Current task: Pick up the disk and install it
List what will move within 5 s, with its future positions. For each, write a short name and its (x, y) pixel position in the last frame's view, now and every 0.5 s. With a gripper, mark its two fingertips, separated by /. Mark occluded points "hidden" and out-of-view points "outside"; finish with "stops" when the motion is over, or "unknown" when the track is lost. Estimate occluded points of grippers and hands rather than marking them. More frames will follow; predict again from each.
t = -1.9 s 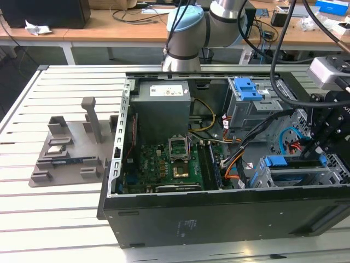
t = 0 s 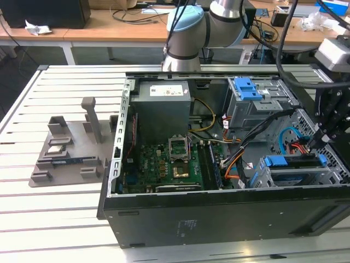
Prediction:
black robot gripper: (310, 148)/(306, 140) (308, 148)/(306, 141) (307, 147)/(305, 141) (306, 147)/(304, 141) (305, 146)/(303, 142) (304, 148)/(302, 143) (302, 150)/(300, 146) (300, 152)/(298, 148) (298, 154)/(297, 150) (297, 156)/(295, 152) (296, 157)/(295, 152)

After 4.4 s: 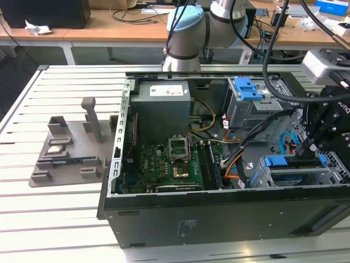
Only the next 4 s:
black robot gripper: (297, 156)/(295, 152) (297, 157)/(295, 152) (296, 157)/(295, 153) (296, 158)/(294, 153) (295, 158)/(294, 153) (298, 154)/(296, 149) (302, 150)/(299, 144) (305, 145)/(302, 138) (309, 140)/(305, 133)

